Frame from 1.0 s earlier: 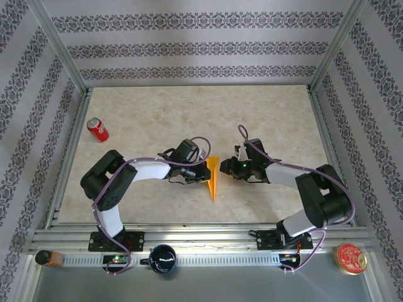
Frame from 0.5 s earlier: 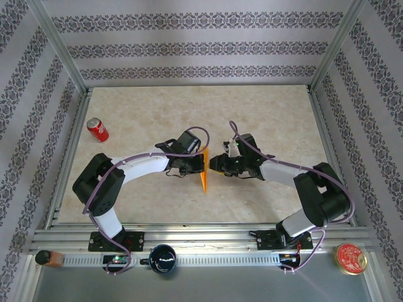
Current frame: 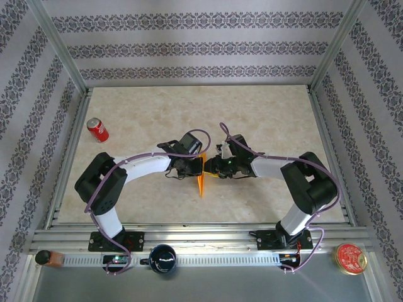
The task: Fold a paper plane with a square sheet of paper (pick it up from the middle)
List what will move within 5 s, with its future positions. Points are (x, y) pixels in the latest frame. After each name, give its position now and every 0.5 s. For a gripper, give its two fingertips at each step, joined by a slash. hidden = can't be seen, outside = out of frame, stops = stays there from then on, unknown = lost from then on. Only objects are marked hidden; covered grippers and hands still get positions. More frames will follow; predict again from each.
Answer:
robot's right gripper: (203, 170)/(207, 173) (206, 173)/(208, 174) (206, 174)/(207, 174) (207, 174)/(207, 174) (207, 174)/(207, 174) (207, 173)/(207, 173) (208, 172)/(208, 172) (208, 173)/(209, 173) (207, 172)/(210, 174) (210, 173)/(210, 173) (216, 165)/(219, 168)

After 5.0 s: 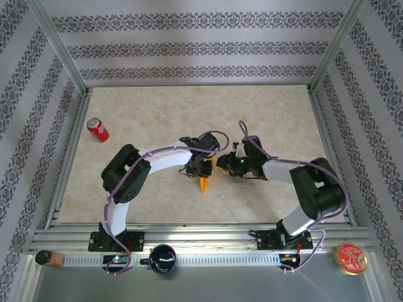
orange paper plane: (205, 171) (203, 169) (205, 169) (205, 168) (204, 165) stops
robot's left gripper: (202, 175)/(204, 176) (201, 172)/(204, 173) (202, 174)/(205, 175) (201, 171)/(206, 173) (198, 169)/(206, 170) (197, 169)/(206, 170) (199, 167)/(209, 167) (196, 157)/(209, 158) (134, 146)/(157, 143) (114, 150)/(135, 149) (114, 145)/(135, 143)
robot's right gripper: (215, 165)/(219, 168) (219, 165)/(223, 169) (219, 167)/(223, 171) (225, 164)/(228, 167) (235, 161)/(238, 165) (235, 161)/(238, 165) (237, 160)/(241, 164) (246, 151)/(253, 156) (267, 143)/(289, 146) (260, 143)/(281, 143) (262, 137)/(283, 138)

